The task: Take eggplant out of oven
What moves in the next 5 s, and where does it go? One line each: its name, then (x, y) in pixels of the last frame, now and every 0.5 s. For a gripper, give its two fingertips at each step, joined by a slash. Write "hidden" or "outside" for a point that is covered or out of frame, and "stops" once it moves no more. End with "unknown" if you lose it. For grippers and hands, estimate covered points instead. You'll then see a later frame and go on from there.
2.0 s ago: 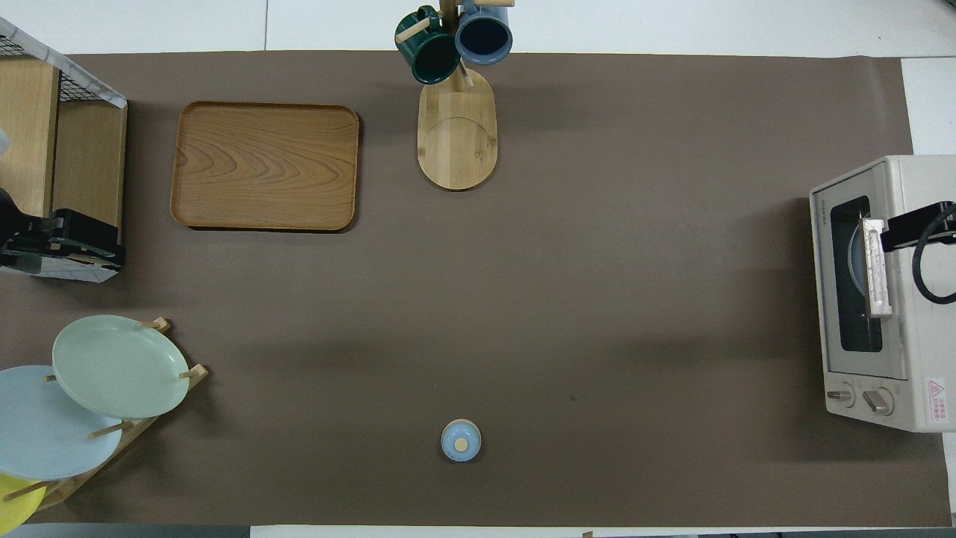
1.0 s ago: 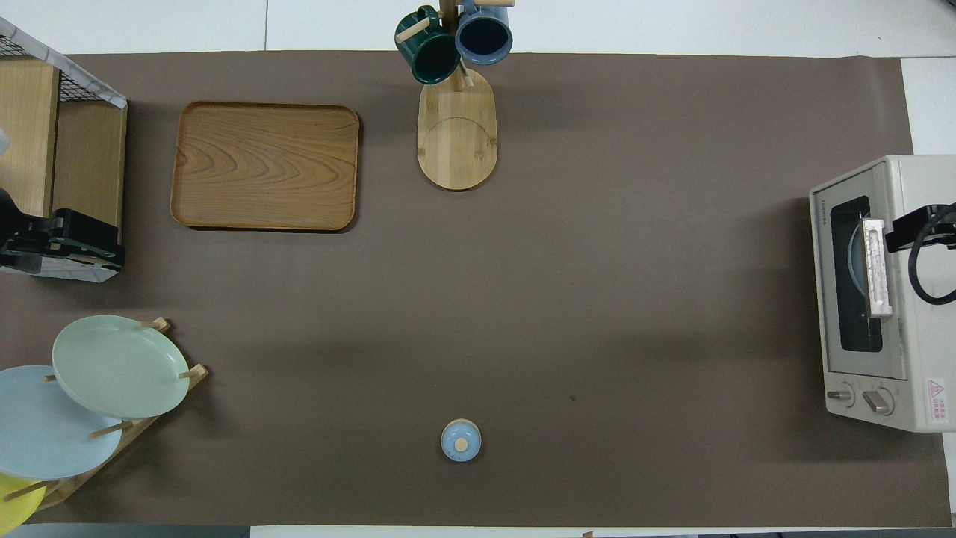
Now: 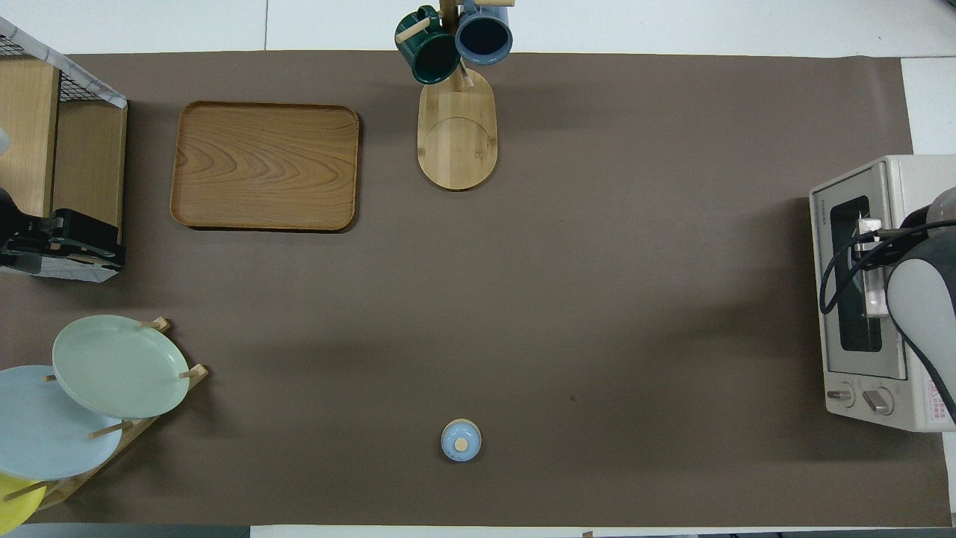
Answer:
toaster oven door: (860, 272) (835, 273) (793, 277) (775, 280) stops
light blue plate: (899, 260) hidden hidden hidden hidden hidden (845, 254) (841, 256) hidden (512, 272) (472, 289)
purple eggplant: hidden hidden hidden hidden hidden hidden hidden hidden hidden (529, 273) (484, 292)
robot's left gripper: (114, 255)/(35, 262) (114, 255)/(35, 262) (114, 255)/(35, 262) (114, 255)/(35, 262) (114, 255)/(35, 262) (114, 255)/(35, 262) (115, 255)/(35, 262) (115, 255)/(35, 262) (122, 264)/(44, 271) (145, 300)/(72, 307) (158, 328)/(89, 337)
robot's right gripper: (864, 262)/(864, 262) (824, 263)/(823, 263) (738, 267)/(738, 267) (711, 266)/(710, 266) (772, 255)/(749, 255) (796, 260)/(767, 260) (807, 270)/(781, 271) (774, 265)/(771, 265) (640, 268)/(639, 268) (471, 279)/(469, 279) (413, 295)/(411, 295)

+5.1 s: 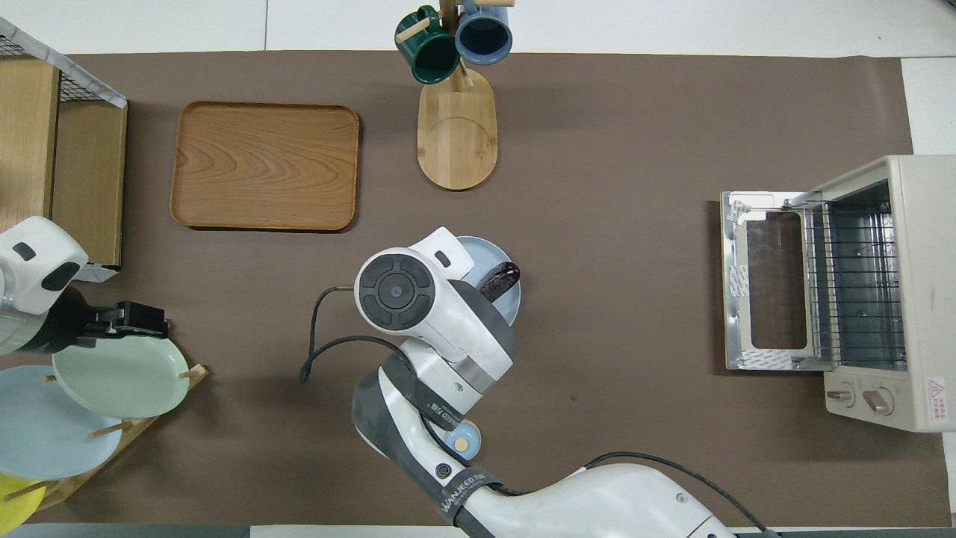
toaster oven door: (774, 281) (774, 281) (774, 281) (774, 281) (783, 279) (803, 275) (853, 272) (860, 272) stops
purple eggplant: (478, 294) (478, 287) (477, 282) (476, 279) hidden hidden hidden hidden hidden (324, 215) (239, 169)
robot's left gripper: (159, 328)/(91, 337) (167, 335)/(104, 346) (237, 322)/(176, 323) (399, 331)/(342, 322) (487, 337)/(433, 318) (520, 288)/(469, 270) (505, 296)/(460, 271) (492, 289)/(468, 276) (457, 268)/(443, 262) (338, 214)/(322, 214) (255, 171)/(241, 173)
robot's right gripper: (413, 291)/(409, 291) (485, 233)/(447, 230) (652, 242)/(651, 242) (701, 284)/(701, 284) (715, 286)/(714, 286) (762, 273)/(762, 273) (861, 265)/(861, 265) (930, 238)/(887, 245) (953, 234)/(873, 245) outside/(875, 250) (951, 243)/(870, 251)

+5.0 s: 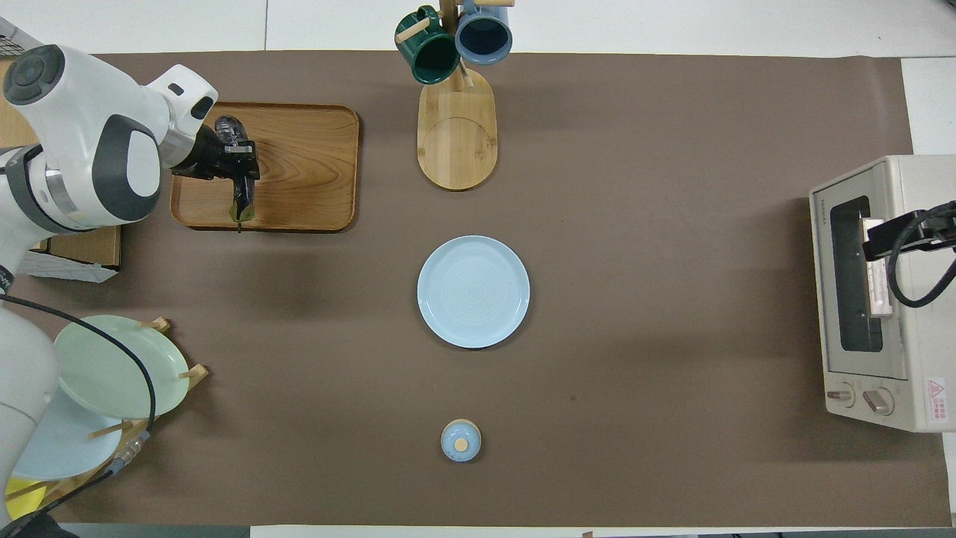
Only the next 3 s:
robot's left gripper: (255, 171)/(241, 173) (252, 163)/(217, 168) (208, 147)/(153, 158) (117, 207)/(42, 219) (124, 261)/(49, 274) (120, 257)/(39, 268) (123, 256)/(43, 268)

